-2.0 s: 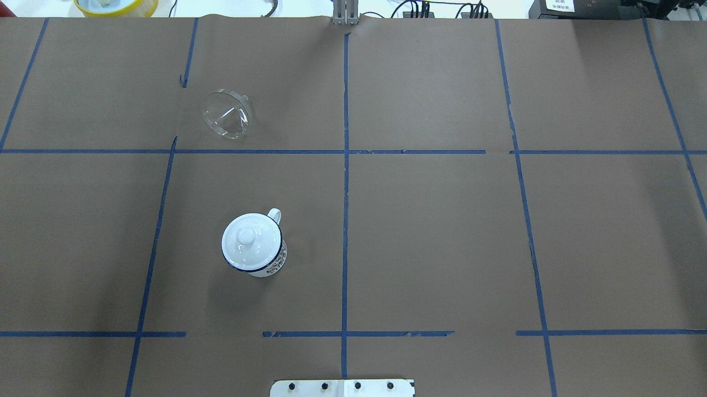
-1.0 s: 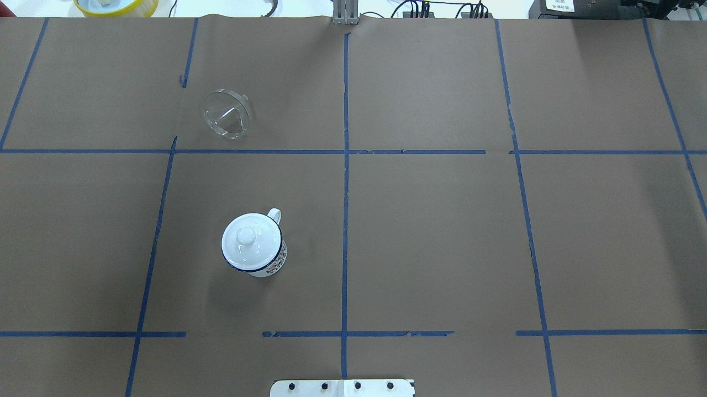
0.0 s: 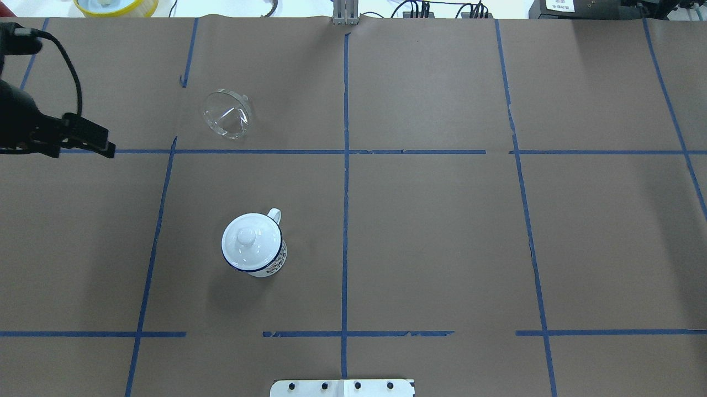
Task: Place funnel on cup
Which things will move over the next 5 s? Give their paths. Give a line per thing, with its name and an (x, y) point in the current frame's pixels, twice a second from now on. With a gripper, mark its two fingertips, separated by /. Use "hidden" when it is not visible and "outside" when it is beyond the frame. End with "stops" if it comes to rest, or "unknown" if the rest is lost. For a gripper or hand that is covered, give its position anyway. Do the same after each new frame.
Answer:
white lid with knob: (251, 240) (251, 240) (251, 240) (251, 240) (251, 240) (251, 240) (251, 240) (248, 239) (236, 234) (207, 227) (178, 219)
robot's left gripper: (59, 152)/(110, 153) (166, 193)/(220, 191) (226, 226)/(276, 220) (231, 235)/(279, 228) (229, 238)/(273, 231) (232, 241)/(273, 234) (230, 245)/(270, 239) (241, 243)/(259, 240) (217, 231)/(236, 228) (172, 218)/(191, 218) (164, 224)/(181, 224)

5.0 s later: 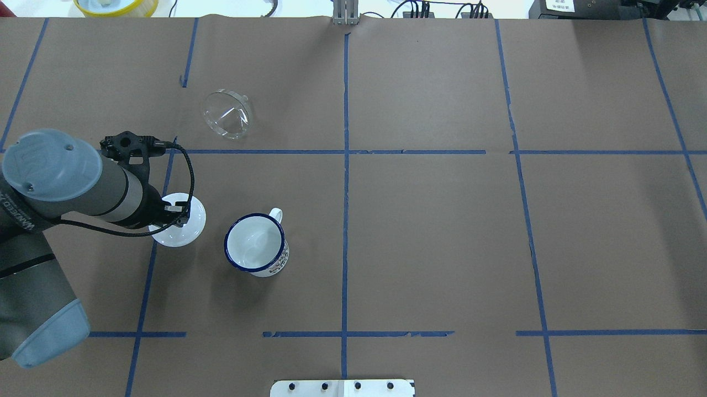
clear glass funnel: (228, 114) (228, 114) (228, 114) (228, 114) (228, 114) (228, 114) (228, 114) (228, 115) (194, 115) (165, 125) (194, 192)
robot's left gripper: (164, 224)/(181, 224) (164, 227)/(186, 227) (157, 204)/(201, 201) (167, 143)/(207, 121) (197, 113)/(223, 83) (219, 118)/(243, 90) (232, 111)/(246, 96) (244, 95)/(245, 94) (216, 78)/(217, 77) (189, 99)/(190, 97) (231, 183)/(233, 182)

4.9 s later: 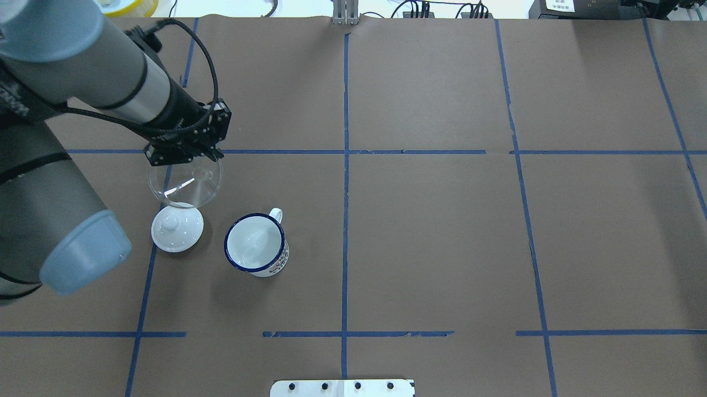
clear glass funnel: (184, 178) (218, 227) (239, 247) (247, 243) stops
robot's left gripper: (216, 157)/(218, 156) (255, 226)/(257, 225) (274, 229)/(276, 228) (276, 222)/(280, 220) (258, 223)/(294, 207) (238, 186)/(286, 174) (147, 106)/(196, 105) outside/(47, 73) outside outside outside

